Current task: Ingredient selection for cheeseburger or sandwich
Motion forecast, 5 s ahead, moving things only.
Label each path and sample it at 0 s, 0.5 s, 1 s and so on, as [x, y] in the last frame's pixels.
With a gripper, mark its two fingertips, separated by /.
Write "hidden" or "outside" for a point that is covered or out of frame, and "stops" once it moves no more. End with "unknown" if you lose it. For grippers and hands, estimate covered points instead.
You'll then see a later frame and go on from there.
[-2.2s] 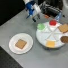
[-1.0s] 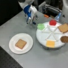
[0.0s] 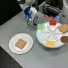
green lettuce leaf: [41, 27] [41, 27] [41, 27] [41, 27] [41, 27] [41, 27] [41, 27] [41, 26] [41, 26] [41, 26] [40, 25]
gripper: [37, 26]/[38, 21] [37, 26]/[39, 21] [38, 26]/[40, 21] [39, 26]/[41, 22] [39, 27]/[41, 22] [40, 27]/[41, 22] [40, 27]/[41, 22] [40, 25]/[41, 23] [40, 24]/[40, 24] [40, 24]/[40, 24] [39, 23]/[39, 23]

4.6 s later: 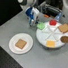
green lettuce leaf: [41, 26] [39, 25] [38, 24] [37, 23] [35, 24] [31, 26] [27, 28] [25, 31] [22, 33] [20, 35] [19, 38]
gripper: [40, 24]/[40, 24] [38, 23]/[38, 23] [37, 22]/[37, 22] [36, 22]/[36, 21] [33, 23]/[33, 22] [29, 24]/[29, 24] [26, 26]/[26, 26] [23, 29]/[23, 29] [20, 31]/[21, 31] [19, 33]/[19, 33] [18, 36]/[18, 36]

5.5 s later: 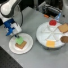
green lettuce leaf: [19, 40] [19, 42] [19, 42] [19, 43] [21, 44] stops
gripper: [18, 39]/[19, 39] [18, 41]/[19, 41] [18, 41]/[18, 41] [18, 41]/[18, 41] [17, 41]/[20, 40] [16, 41]/[20, 40] [15, 37]/[19, 37] [16, 35]/[21, 36] [21, 31]/[27, 32] [27, 29]/[34, 30] [35, 27]/[42, 30]

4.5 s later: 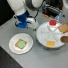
gripper: [28, 28]/[35, 30] [35, 27]/[43, 30] [39, 26]/[47, 30] [43, 24]/[50, 28] [44, 27]/[52, 31] [47, 29]/[55, 33] [47, 29]/[55, 33] [48, 29]/[56, 34] [48, 30]/[56, 34] [48, 30]/[56, 35] [49, 31]/[57, 36]

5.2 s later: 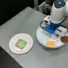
tan bread slice: [64, 28] [64, 28] [64, 28] [64, 28] [64, 28] [64, 28] [63, 27] [62, 26] [61, 25] hidden hidden
brown burger patty: [65, 39] [65, 39] [65, 39] [65, 39] [65, 39] [65, 39] [66, 38] [66, 36] [66, 35] [66, 33] [66, 32]
yellow cheese slice: [50, 44] [50, 44] [50, 44] [50, 44] [51, 44] [51, 44] [53, 44] [55, 44] [57, 44] [59, 43] [61, 43]
gripper: [49, 31]/[57, 36] [49, 31]/[57, 36] [48, 31]/[56, 35] [47, 31]/[56, 35] [47, 31]/[55, 35] [47, 31]/[55, 35] [47, 32]/[56, 34] [47, 32]/[56, 34] [47, 33]/[56, 34] [47, 34]/[56, 33] [47, 34]/[56, 33]

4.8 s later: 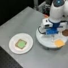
red tomato slice: hidden [43, 25] [42, 26] [41, 26] [41, 26] [41, 26] [41, 27] stops
brown burger patty: [66, 33] [66, 30] [65, 29] [65, 29] [65, 29] [64, 28] [64, 28] stops
yellow cheese slice: [59, 43] [62, 42] [63, 41] [64, 40] [64, 40] [64, 40] stops
gripper: [47, 34]/[56, 33] [48, 34]/[56, 33] [48, 35]/[57, 33] [48, 35]/[56, 32] [48, 35]/[56, 32] [49, 35]/[56, 32] [50, 34]/[59, 32] [52, 30]/[61, 28] [52, 26]/[63, 27] [44, 24]/[53, 26] [39, 23]/[47, 25]

